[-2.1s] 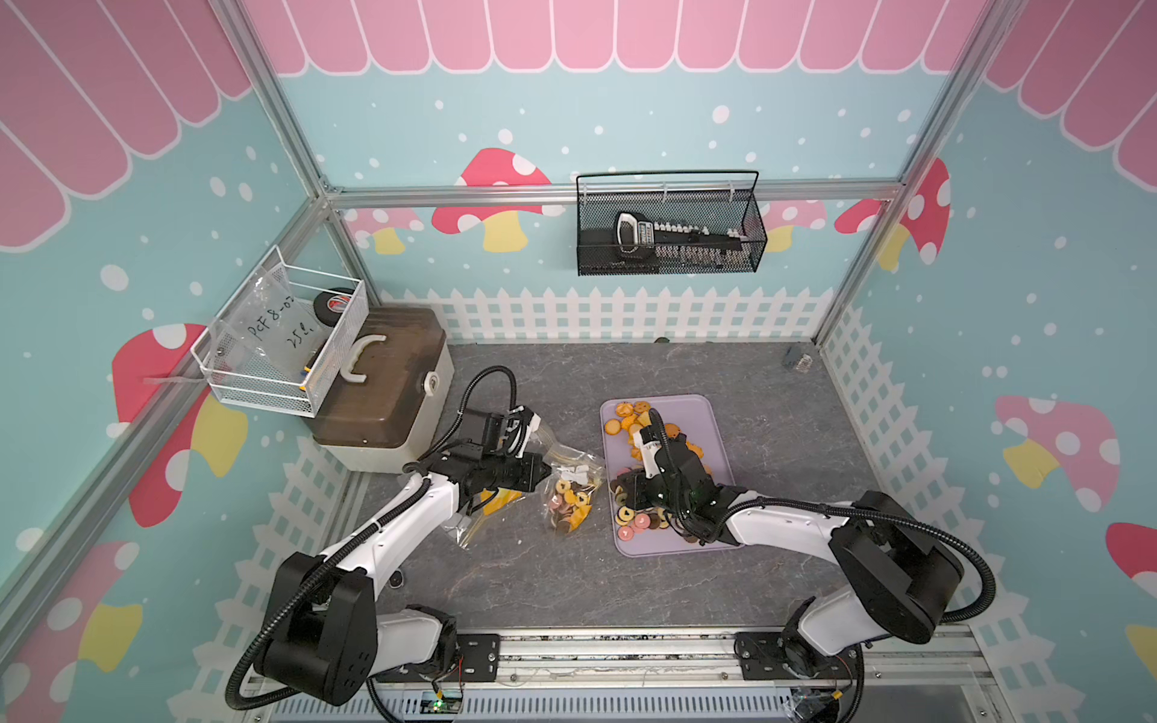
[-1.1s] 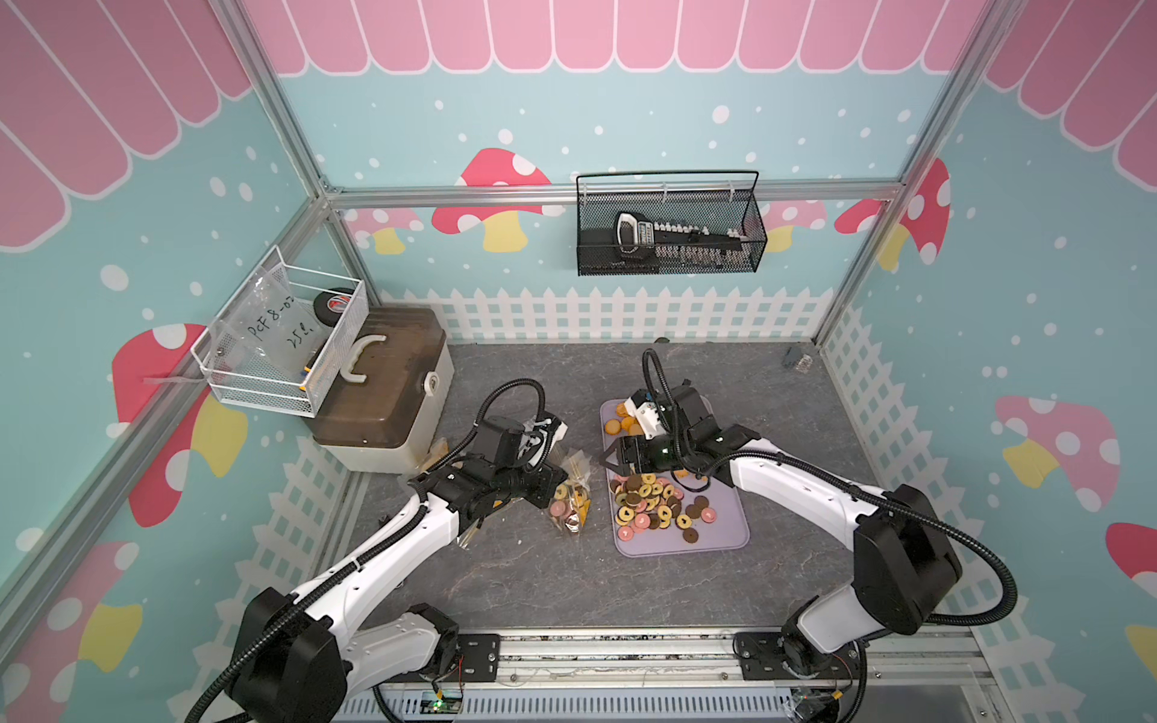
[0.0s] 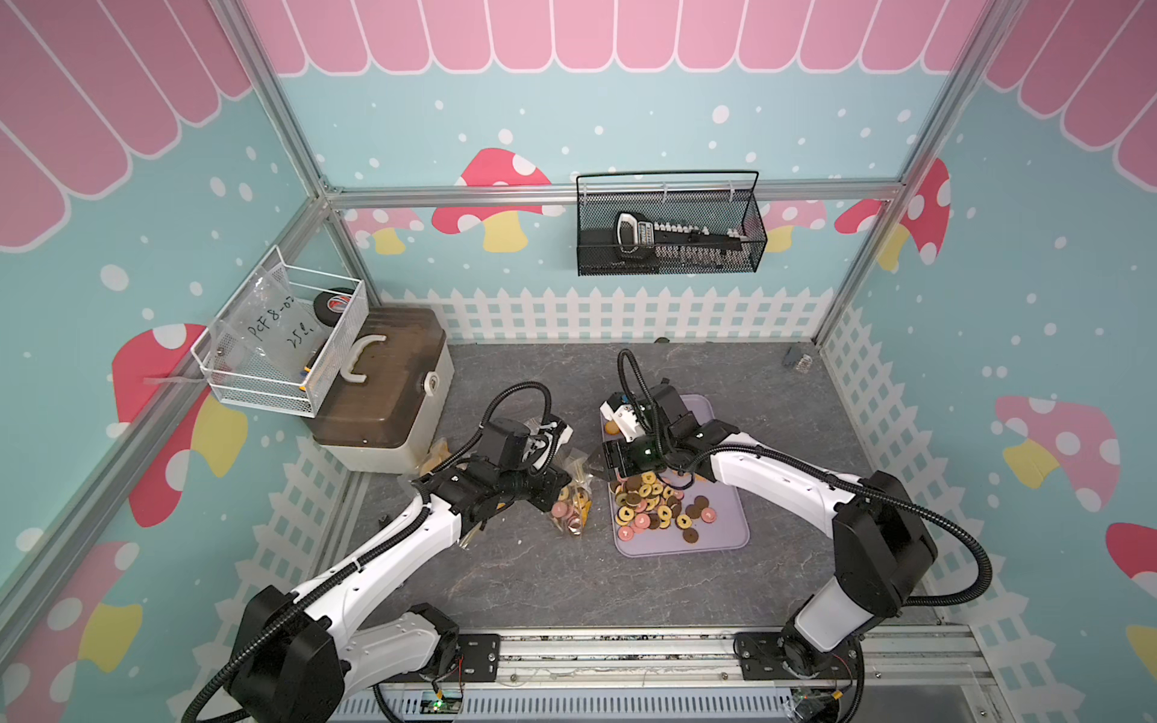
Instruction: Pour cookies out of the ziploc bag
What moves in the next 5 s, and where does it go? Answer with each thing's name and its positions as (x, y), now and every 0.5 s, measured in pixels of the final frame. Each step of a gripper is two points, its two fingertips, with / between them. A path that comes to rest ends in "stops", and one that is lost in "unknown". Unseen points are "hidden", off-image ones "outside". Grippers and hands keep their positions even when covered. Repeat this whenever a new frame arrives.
robot's left gripper: (570, 478)/(571, 478) (586, 501)/(586, 502) (583, 504)/(583, 504) (583, 504)/(583, 504) (583, 504)/(584, 504) (584, 504)/(584, 504) (581, 500)/(591, 509) (539, 479)/(582, 499) (539, 516)/(583, 522) (553, 533)/(595, 546) (575, 533)/(610, 546)
robot's right gripper: (584, 468)/(608, 462) (602, 494)/(622, 489) (602, 502)/(619, 499) (610, 487)/(624, 486) (595, 489)/(607, 490) (586, 489)/(597, 491) (587, 493)/(588, 494) (597, 479)/(598, 479) (593, 472)/(595, 472) (585, 461)/(586, 461) (585, 461)/(586, 461)

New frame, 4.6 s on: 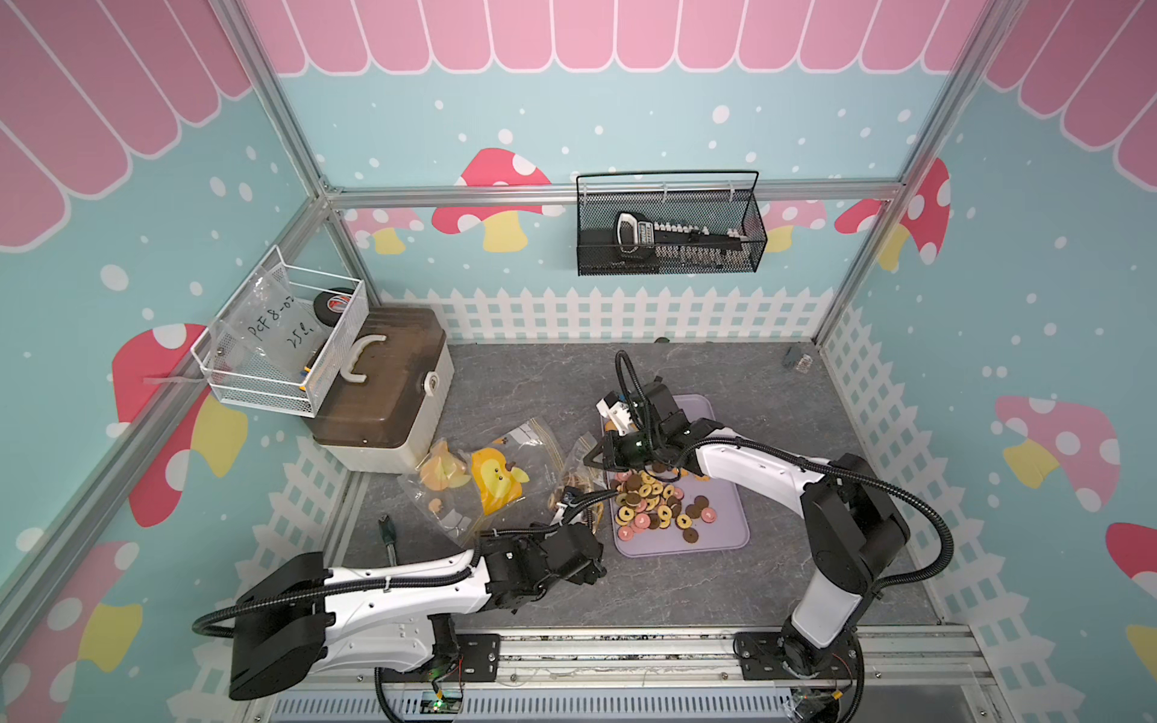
clear ziploc bag with yellow print: (582, 484) (582, 484) (582, 484) (585, 486) (585, 492) (611, 495) (647, 491) (656, 498) stops
robot's left gripper: (558, 533)/(600, 547) (577, 533)/(610, 545) (586, 540)/(597, 545) (569, 514)/(569, 514) (541, 482)/(541, 482) (566, 475)/(567, 475) (614, 477)/(615, 478) (637, 476)/(637, 477) (651, 467)/(651, 467) stops
robot's right gripper: (585, 461)/(586, 461) (586, 460)/(587, 460) (587, 460)/(588, 460) (588, 457)/(590, 457) (602, 467)/(603, 467) (639, 473)/(641, 473) (672, 473)/(673, 473) (683, 481)/(685, 482) (694, 478)/(718, 484) (683, 472)/(708, 473) (652, 479)/(676, 471)

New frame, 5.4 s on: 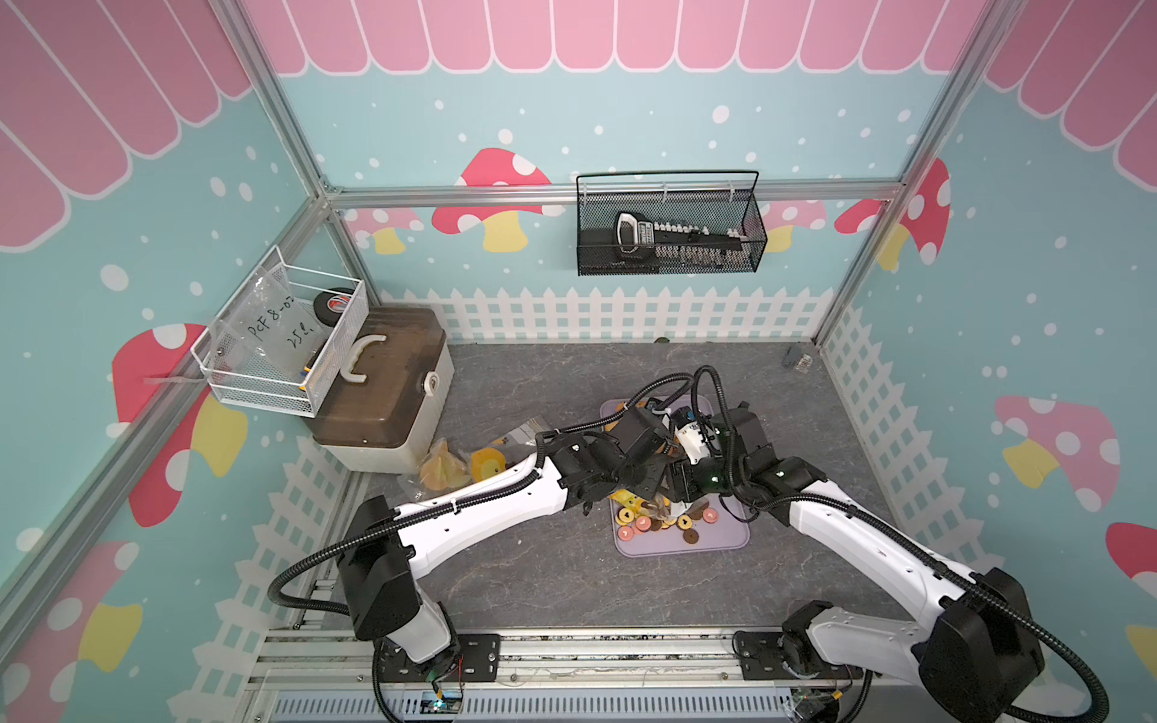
robot's left gripper: (651, 465)/(652, 465) (653, 467)/(655, 468) (582, 465)/(626, 482) (584, 474)/(625, 489) (615, 472)/(631, 481) (627, 476)/(628, 476) (635, 464)/(635, 464) (660, 458)/(661, 458) (618, 447)/(657, 471) (641, 449)/(662, 484) (659, 456)/(666, 478)
robot's right gripper: (645, 480)/(661, 473) (649, 473)/(651, 472) (646, 471)/(647, 471) (646, 472)/(647, 471) (645, 472)/(646, 472) (646, 472)/(647, 472) (653, 471)/(654, 471) (671, 479)/(672, 479) stops

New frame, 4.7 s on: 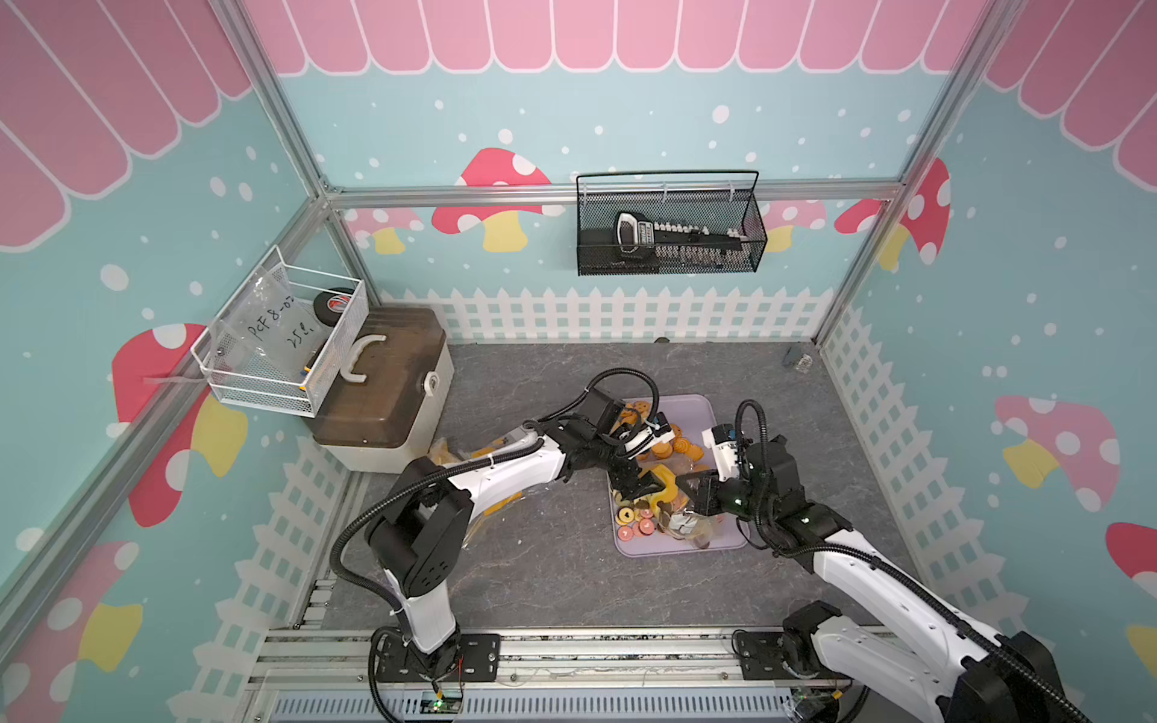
clear ziploc bag with yellow print: (674, 504) (673, 503) (673, 498) (673, 493) (677, 489) (682, 487) (682, 485) (675, 473) stops
robot's left gripper: (649, 453)/(663, 488) (667, 465)/(668, 468) (663, 465)/(663, 466) (668, 458)/(668, 459) (676, 455)/(676, 455) (690, 440)/(690, 440) (689, 436)/(691, 443) (622, 409)/(653, 444) (576, 425)/(616, 438) (540, 442)/(582, 441) (532, 441)/(572, 439)
robot's right gripper: (676, 480)/(677, 480) (676, 480)/(677, 480) (677, 478)/(679, 478) (679, 472)/(680, 472) (686, 465)/(687, 465) (696, 469)/(698, 469) (699, 472)/(700, 473) (688, 478)/(713, 477) (666, 430)/(702, 426) (641, 429)/(671, 416) (656, 446)/(664, 441)

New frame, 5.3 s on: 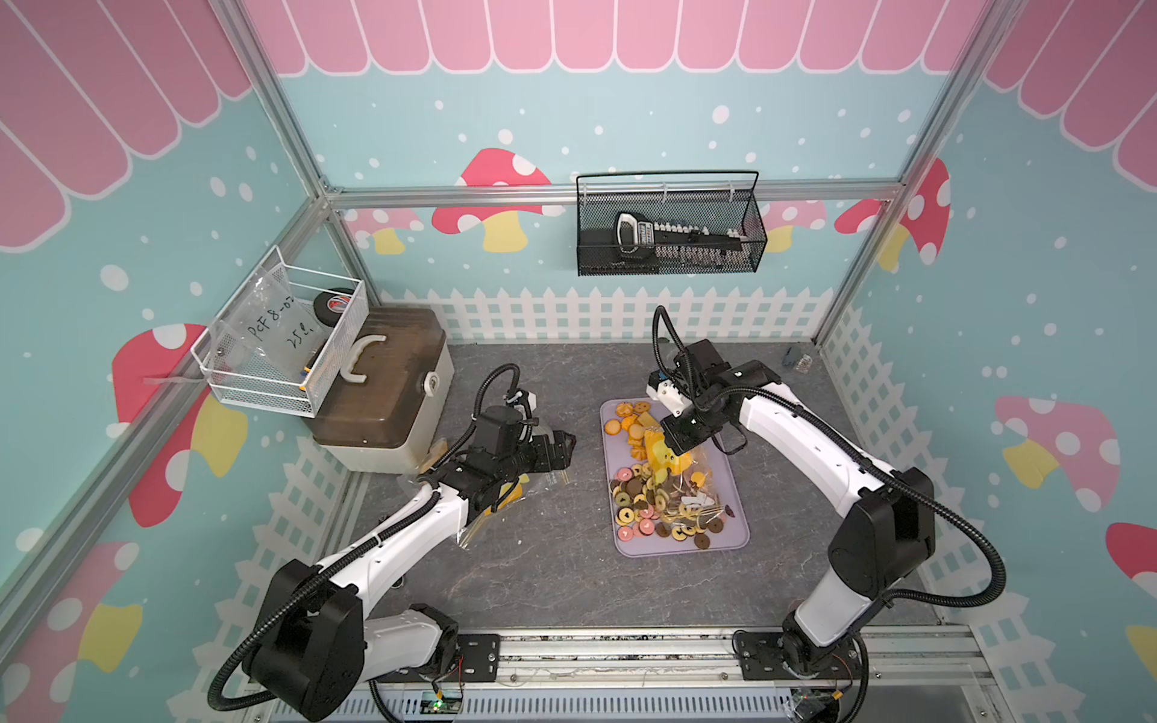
clear ziploc bag with yellow print: (678, 474) (678, 466) (674, 461) (674, 461) (673, 461) (671, 464) (636, 443) (548, 463) (545, 473) (543, 483) (542, 484)
robot's left gripper: (535, 442)/(574, 439) (535, 440)/(574, 438) (535, 440)/(574, 438) (535, 440)/(574, 438) (535, 440)/(574, 438) (535, 440)/(574, 438) (507, 434)/(545, 424) (470, 444)/(506, 427) (467, 449)/(504, 432) (428, 423)/(475, 411) (439, 443)/(484, 436)
robot's right gripper: (668, 444)/(669, 443) (667, 432)/(668, 431) (669, 428)/(671, 427) (673, 430)/(674, 429) (676, 427)/(678, 426) (678, 440)/(679, 439) (661, 415)/(662, 415) (557, 438)/(558, 438) (557, 428)/(583, 421) (668, 405)/(717, 392) (766, 429)/(820, 433)

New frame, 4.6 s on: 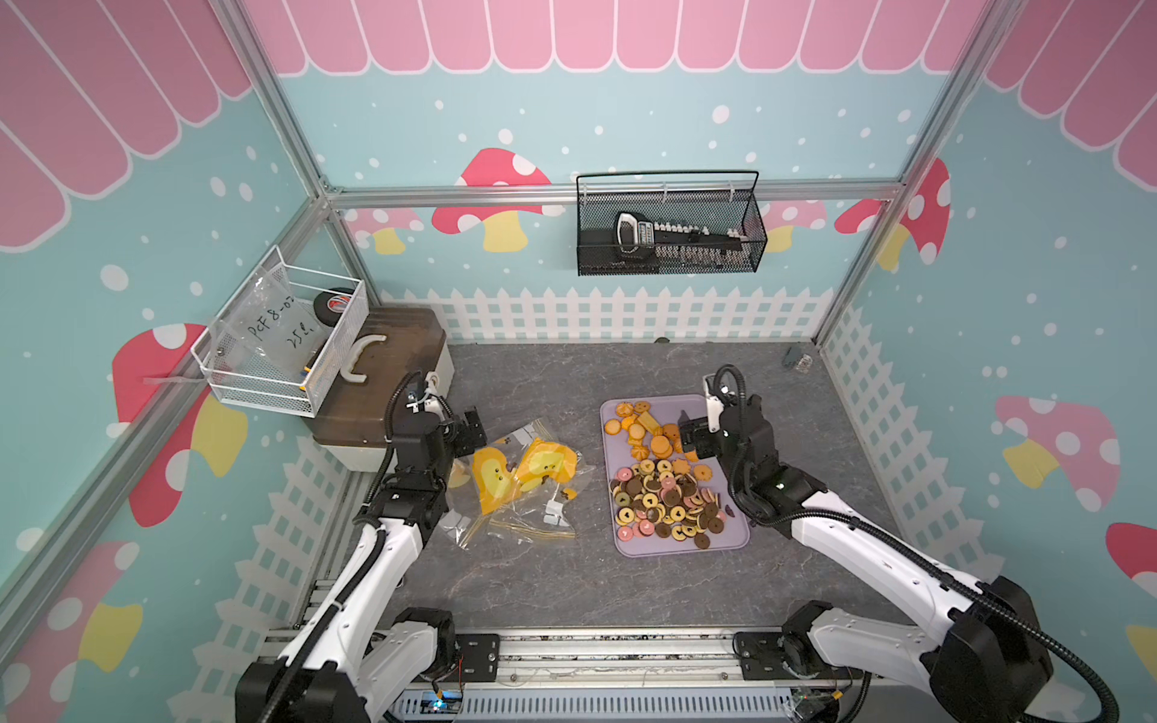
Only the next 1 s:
robot's left gripper: (425, 420)/(473, 409) (441, 439)/(486, 432) (430, 438)/(475, 427)
robot's right gripper: (686, 413)/(735, 402) (766, 432)/(819, 437) (749, 438)/(798, 438)

